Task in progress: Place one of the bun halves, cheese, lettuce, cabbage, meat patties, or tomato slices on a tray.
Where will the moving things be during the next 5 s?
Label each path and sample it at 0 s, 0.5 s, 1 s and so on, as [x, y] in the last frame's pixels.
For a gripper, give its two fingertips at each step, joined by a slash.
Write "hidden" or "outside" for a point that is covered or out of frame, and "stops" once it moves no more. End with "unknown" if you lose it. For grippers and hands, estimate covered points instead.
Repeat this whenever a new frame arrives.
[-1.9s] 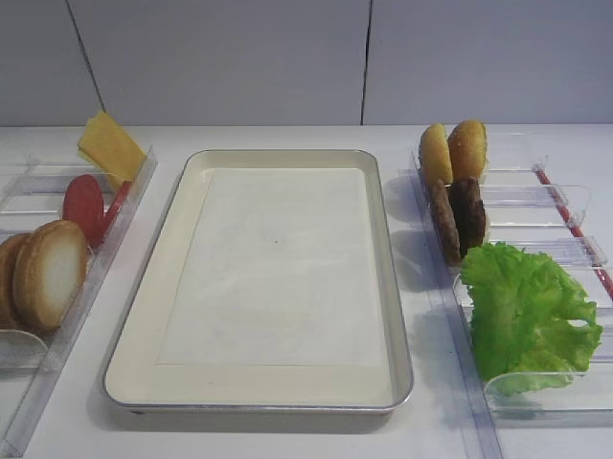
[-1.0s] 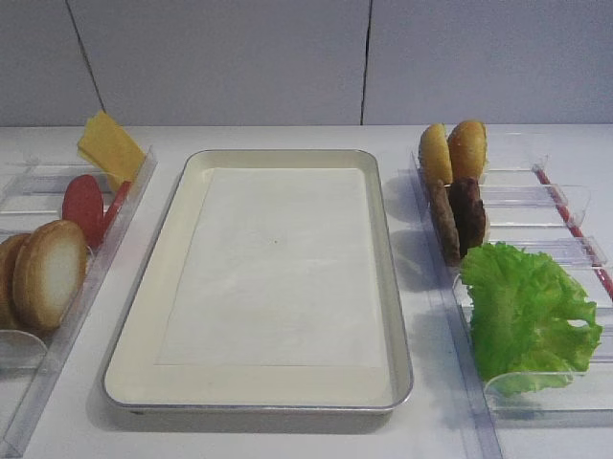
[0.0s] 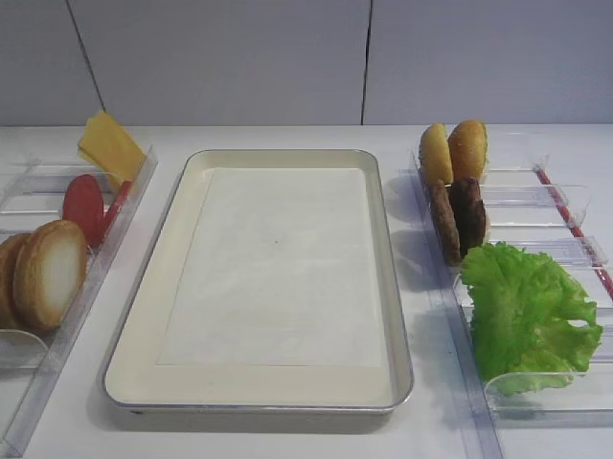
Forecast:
bun half with white cut face: [50, 275] [50, 275] [50, 275] [50, 275] [52, 275] [50, 275] [48, 255] [88, 206] [174, 175] [250, 222] [279, 261]
robot's left gripper: outside outside/[35, 204] [25, 228]/[76, 220] [32, 228]/[82, 220] [39, 249]/[78, 245] [35, 251]/[51, 250] [23, 234]/[40, 233] [26, 195]/[43, 191] [134, 122]/[145, 110] [241, 220]/[253, 212] [267, 235]/[277, 226]

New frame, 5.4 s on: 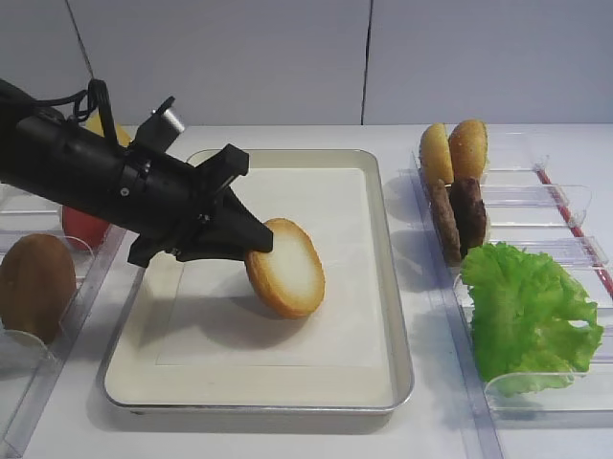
bun half with white cut face: [284, 268] [284, 285] [284, 290] [281, 296] [277, 303] stops
robot's left gripper: [262, 252]/[272, 243] [259, 271]/[269, 263] [258, 278]/[269, 270] [250, 284]/[262, 276] [237, 279]/[274, 262] [230, 246]/[269, 233] [65, 140]/[120, 150] outside outside outside outside

